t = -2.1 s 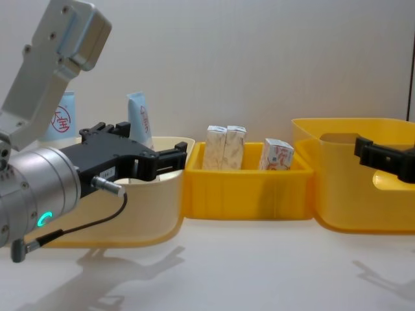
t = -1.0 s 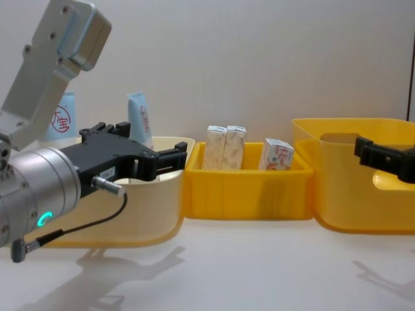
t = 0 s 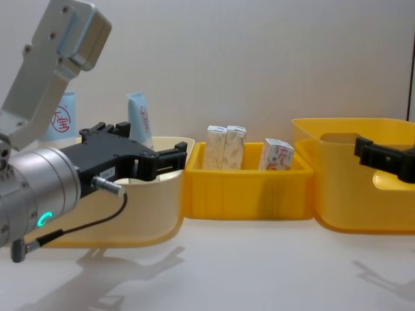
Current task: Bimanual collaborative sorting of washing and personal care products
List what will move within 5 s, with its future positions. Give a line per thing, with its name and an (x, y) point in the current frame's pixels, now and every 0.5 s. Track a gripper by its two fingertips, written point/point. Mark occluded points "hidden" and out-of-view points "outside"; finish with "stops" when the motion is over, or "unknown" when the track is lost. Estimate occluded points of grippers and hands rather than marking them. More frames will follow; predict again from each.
right gripper: (359, 148)/(414, 149) (345, 111)/(403, 113) (322, 81)/(378, 87) (292, 77)/(348, 88) (281, 102)/(340, 118) (280, 135)/(341, 148) (267, 145)/(327, 154) (255, 144)/(313, 153) (249, 145)/(305, 153) (246, 144)/(300, 151) (243, 145)/(295, 151)

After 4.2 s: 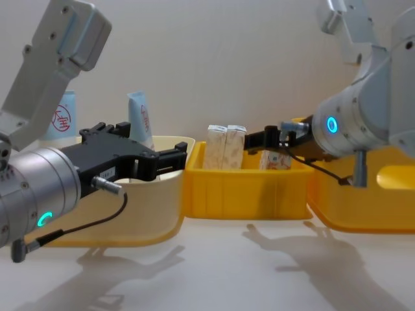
red-patterned tissue pack: (274, 169) (272, 169) (270, 168) (268, 168) (266, 167) (266, 164) (268, 140) (301, 103) (341, 64) (381, 25) (363, 104)
right gripper: (247, 144)/(302, 152) (245, 145)/(298, 151) (242, 146)/(294, 151) (241, 146)/(289, 150) (248, 145)/(280, 147) (250, 142)/(279, 144) (254, 114)/(283, 117) (288, 77)/(316, 79) (328, 38)/(356, 39) (368, 0)/(396, 0) (373, 56)/(409, 58)

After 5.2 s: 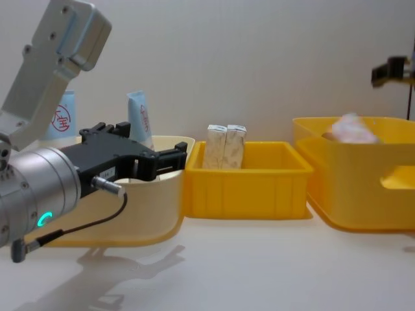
left gripper: (182, 155)/(124, 132) (184, 137)/(127, 112) (185, 119)/(130, 93) (182, 110)/(128, 87) (174, 111)/(120, 93) (168, 110)/(113, 95) (165, 117)/(112, 102) (158, 122)/(106, 110) (148, 126)/(98, 117) (154, 128)/(105, 120) (157, 130)/(113, 123)
right gripper: (375, 78)/(414, 82) (372, 95)/(414, 98) (368, 112)/(414, 115) (367, 111)/(414, 114) (371, 81)/(414, 85) (371, 58)/(414, 61) (366, 48)/(414, 51) (359, 46)/(412, 48) (351, 47)/(406, 49) (352, 50)/(407, 52) (353, 54)/(408, 55)

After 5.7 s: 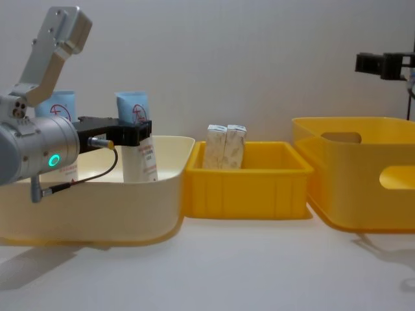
blue and white cleanser tube: (138, 152) (137, 152) (137, 152) (137, 152) (137, 152) (137, 152) (135, 147) (134, 124) (139, 80) (143, 35) (155, 12)
left gripper: (148, 128)/(122, 125) (145, 128)/(125, 126) (145, 128)/(125, 126) (145, 128)/(125, 126) (145, 128)/(125, 126) (145, 128)/(125, 126) (144, 123)/(124, 120) (143, 100)/(123, 97) (146, 53)/(124, 51) (149, 10)/(127, 10) (151, 0)/(129, 0)
right gripper: (359, 62)/(414, 64) (362, 66)/(414, 69) (363, 67)/(414, 69) (363, 67)/(414, 70) (364, 67)/(414, 70) (364, 67)/(414, 70) (364, 67)/(414, 70) (364, 67)/(414, 70) (359, 65)/(414, 64) (337, 54)/(400, 45) (298, 42)/(362, 26)

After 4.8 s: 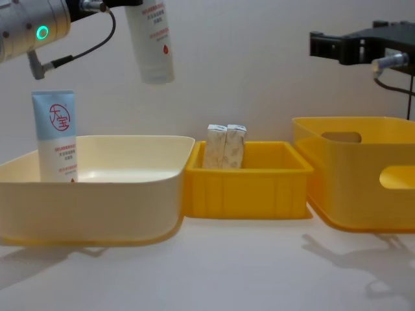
blue and white cleanser tube: (147, 18) (166, 5) (181, 1) (189, 0) (194, 0) (199, 0) (204, 0) (218, 0) (229, 0) (226, 0) (224, 0)
right gripper: (314, 44)/(379, 30) (274, 38)/(337, 19) (257, 48)/(317, 27) (231, 58)/(288, 34) (214, 56)/(270, 34) (207, 47)/(264, 29) (200, 39)/(258, 25) (196, 38)/(253, 25) (186, 33)/(241, 23) (190, 29)/(226, 23) (191, 28)/(220, 23)

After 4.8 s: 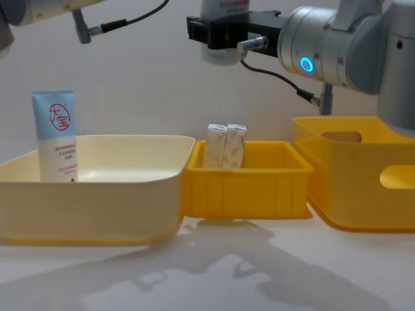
blue and white cleanser tube: (224, 0) (224, 0) (224, 0) (247, 0) (301, 0) (359, 4) (375, 26) (371, 48) (374, 87) (388, 136) (399, 176)
right gripper: (191, 28)/(220, 23) (191, 28)/(219, 23) (191, 28)/(219, 23) (214, 20)/(243, 16) (268, 24)/(296, 20) (326, 41)/(354, 38) (348, 66)/(375, 65) (350, 79)/(386, 76) (350, 80)/(392, 74) (351, 78)/(394, 69) (351, 76)/(396, 65)

